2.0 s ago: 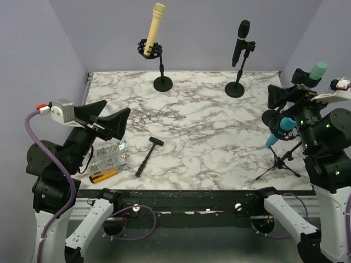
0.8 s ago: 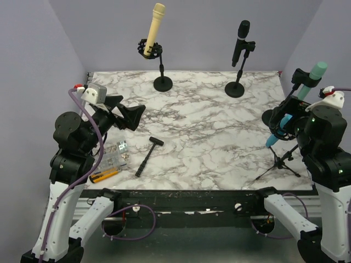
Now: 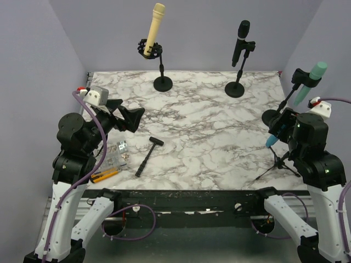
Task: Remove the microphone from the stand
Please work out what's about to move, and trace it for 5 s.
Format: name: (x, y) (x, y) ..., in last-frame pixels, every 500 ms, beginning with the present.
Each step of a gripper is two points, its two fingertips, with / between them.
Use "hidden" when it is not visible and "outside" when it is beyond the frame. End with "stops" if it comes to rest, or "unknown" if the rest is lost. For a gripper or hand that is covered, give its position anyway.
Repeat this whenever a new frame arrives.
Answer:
blue microphone: (281, 132) (280, 133) (283, 129) (297, 115) (316, 100) (262, 108) (198, 145) (178, 156) (176, 159) (174, 162) (173, 162)
robot's right gripper: (277, 121)/(295, 129) (281, 120)/(295, 126) (283, 117)/(295, 122) (304, 101)/(317, 107) (324, 88)/(338, 94) (245, 80)/(255, 79) (179, 136)/(186, 135) (175, 138)/(183, 138) (171, 140)/(179, 142) (169, 144)/(177, 146) (169, 144)/(176, 147)

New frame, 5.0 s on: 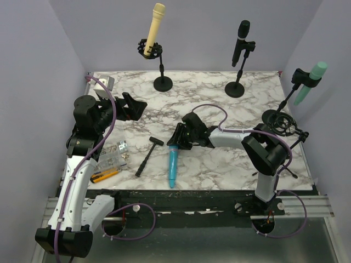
black tripod stand with ring mount: (284, 144) (284, 144) (284, 144) (284, 144) (284, 144) (284, 144) (284, 144) (287, 143) (286, 144) (286, 144) (277, 140)
robot's left gripper: (128, 100)/(146, 102) (130, 100)/(147, 103) (131, 100)/(148, 103) (131, 100)/(148, 103) (132, 100)/(149, 103) (170, 107)/(181, 111) (247, 115)/(252, 109) (275, 120)/(282, 112) (274, 125)/(283, 116) (278, 127)/(284, 120) (268, 122)/(272, 117)
robot's right gripper: (169, 144)/(176, 147) (168, 143)/(177, 146) (168, 140)/(182, 144) (193, 117)/(212, 118) (251, 117)/(272, 125) (268, 113)/(287, 123) (280, 111)/(298, 121) (296, 112)/(311, 122) (297, 114)/(311, 123) (293, 114)/(307, 123) (287, 114)/(302, 124)

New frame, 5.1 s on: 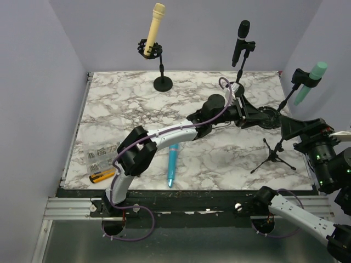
black tripod stand with ring mount: (275, 139) (248, 129) (220, 121) (213, 118) (213, 118) (212, 118) (212, 118) (212, 118) (212, 118) (212, 118) (209, 113)
robot's left gripper: (262, 119)/(266, 115) (228, 107)/(231, 102) (203, 103)/(206, 98) (194, 105)/(201, 96) (169, 98)/(181, 94) (147, 100)/(164, 106) (143, 100)/(161, 108) stops
robot's right gripper: (283, 115)/(298, 124) (249, 122)/(268, 129) (221, 137)/(239, 142) (221, 133)/(237, 141) (223, 132)/(228, 139) (223, 123)/(222, 132) (224, 120)/(222, 126) (223, 120)/(221, 125) (221, 122)/(220, 124) (222, 120)/(222, 122) (217, 118)/(220, 119)

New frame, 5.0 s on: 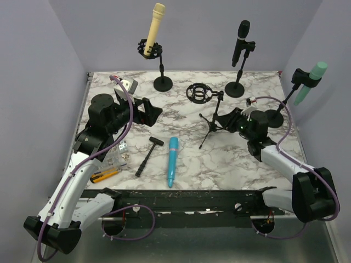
robot's left gripper: (143, 101)/(162, 109) (143, 101)/(162, 109) (144, 102)/(163, 110) (146, 103)/(164, 111) (147, 103)/(166, 112) (148, 104)/(166, 113) stops
robot's right gripper: (217, 118)/(220, 119) (217, 118)/(220, 118) (215, 122)/(231, 123) (219, 115)/(225, 124) (220, 114)/(221, 122) (220, 118)/(219, 124) (220, 120)/(220, 120) (219, 119)/(220, 124) (218, 116)/(218, 121) (218, 116)/(218, 118) (219, 116)/(220, 118)

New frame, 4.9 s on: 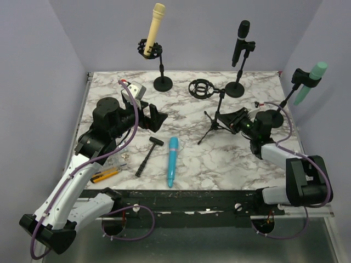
black tripod stand with ring mount: (211, 110) (208, 107) (210, 107) (212, 107) (211, 114) (211, 116) (211, 116) (229, 120) (256, 126) (277, 134) (287, 145)
robot's left gripper: (149, 104)/(167, 114) (149, 104)/(167, 114) (150, 104)/(168, 114) (150, 104)/(169, 115) (151, 104)/(169, 115) (152, 105)/(170, 115) (152, 105)/(170, 116) (152, 105)/(170, 116) (153, 106)/(171, 117) (157, 109)/(174, 122) (158, 109)/(174, 123)
robot's right gripper: (219, 116)/(221, 118) (214, 114)/(217, 115) (216, 116)/(220, 116) (213, 112)/(226, 112) (215, 99)/(231, 101) (210, 115)/(225, 116) (210, 116)/(222, 117) (221, 109)/(225, 110) (254, 120)/(258, 122) (291, 138)/(294, 141) (282, 129)/(297, 145)

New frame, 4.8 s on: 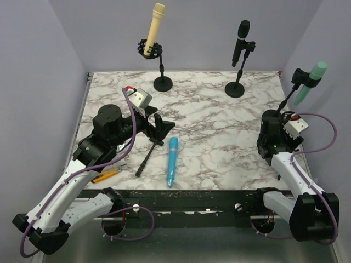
black tripod stand with ring mount: (282, 140) (293, 151) stops
mint green microphone: (310, 83) (310, 83) (310, 83) (310, 83) hidden (310, 83) (310, 83) (300, 84) (274, 86) (245, 97) (222, 108)
black round-base stand with clip: (285, 101) (285, 101) (285, 101) (285, 101) (285, 101) (285, 101) (285, 101) (276, 102) (254, 105) (228, 117) (206, 130)
robot's left gripper: (158, 109)/(175, 123) (157, 109)/(174, 123) (157, 109)/(174, 122) (156, 108)/(174, 121) (156, 108)/(173, 121) (157, 108)/(174, 122) (158, 109)/(176, 123) (160, 110)/(177, 124) (162, 110)/(179, 124) (163, 111)/(180, 124) (166, 114)/(182, 128)
robot's right gripper: (288, 135)/(298, 146) (277, 129)/(290, 146) (274, 127)/(286, 145) (280, 94)/(295, 109) (299, 66)/(320, 81) (311, 60)/(331, 73) (308, 63)/(324, 72) (310, 68)/(320, 74) (278, 70)/(289, 75) (229, 85)/(241, 87) (214, 96)/(226, 96)

